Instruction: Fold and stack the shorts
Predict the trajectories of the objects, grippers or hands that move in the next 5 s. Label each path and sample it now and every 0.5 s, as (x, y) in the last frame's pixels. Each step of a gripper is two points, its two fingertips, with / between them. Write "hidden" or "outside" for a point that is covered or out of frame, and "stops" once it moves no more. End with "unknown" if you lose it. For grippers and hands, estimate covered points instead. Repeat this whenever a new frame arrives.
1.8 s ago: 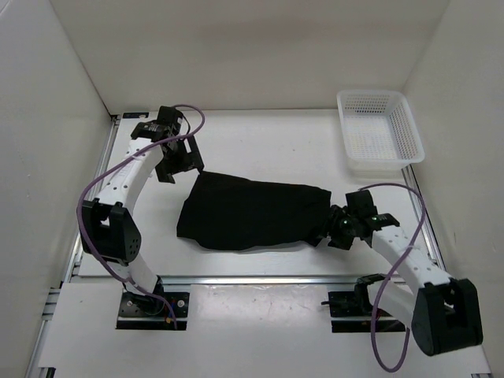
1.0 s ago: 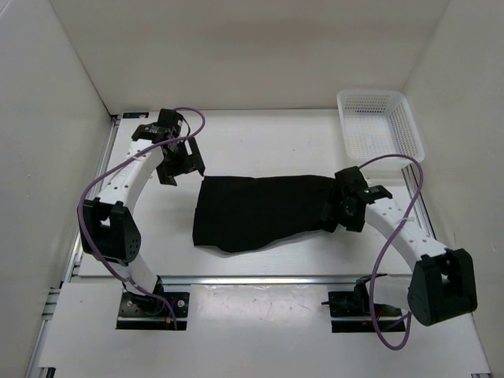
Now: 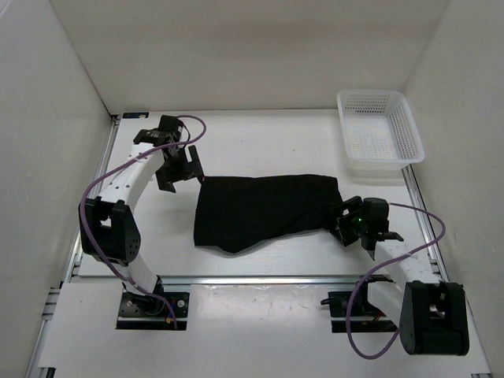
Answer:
black shorts: (260, 209) (263, 204) (247, 210) (235, 221) (225, 230) (220, 232) (220, 232) (220, 232) (220, 231) (225, 212) (218, 209)
robot's left gripper: (176, 190)/(200, 182) (192, 213)/(193, 213) (199, 218)/(199, 218) (203, 217)/(203, 217) (203, 217)/(203, 217) (169, 213)/(190, 200) (171, 196)/(181, 192) (186, 227)/(211, 220) (212, 234)/(214, 234) (217, 205)/(219, 205) (187, 209)/(210, 200)
robot's right gripper: (325, 210)/(332, 229) (330, 205)/(330, 205) (312, 175)/(312, 175) (232, 209)/(232, 209) (216, 221)/(216, 221) (195, 239)/(211, 216) (256, 217)/(280, 209) (262, 224)/(287, 224) (253, 231)/(271, 237) (263, 199)/(264, 199) (253, 186)/(272, 190)

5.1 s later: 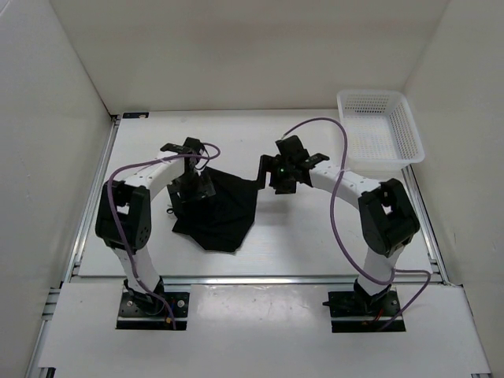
black shorts: (217, 209) (216, 209) (223, 209) (238, 209) (238, 209) (239, 209) (237, 214) (236, 216) (236, 216) (230, 201) (231, 197)
robot's left gripper: (187, 214)/(210, 206) (186, 194)/(197, 190) (190, 195)/(190, 195) (194, 200)/(203, 197) (203, 189)/(203, 189) (201, 189)/(201, 189) (198, 179)/(198, 179) (193, 175)/(197, 174) (209, 214)/(209, 214) (206, 194)/(206, 194) (183, 172)/(201, 167)
robot's right gripper: (255, 188)/(275, 192) (228, 224)/(242, 220) (243, 234)/(243, 234) (269, 223)/(290, 218) (240, 210)/(262, 204) (215, 214)/(224, 212) (214, 230)/(223, 227) (234, 206)/(239, 204) (271, 218)/(271, 218) (257, 210)/(257, 210) (262, 186)/(288, 187)

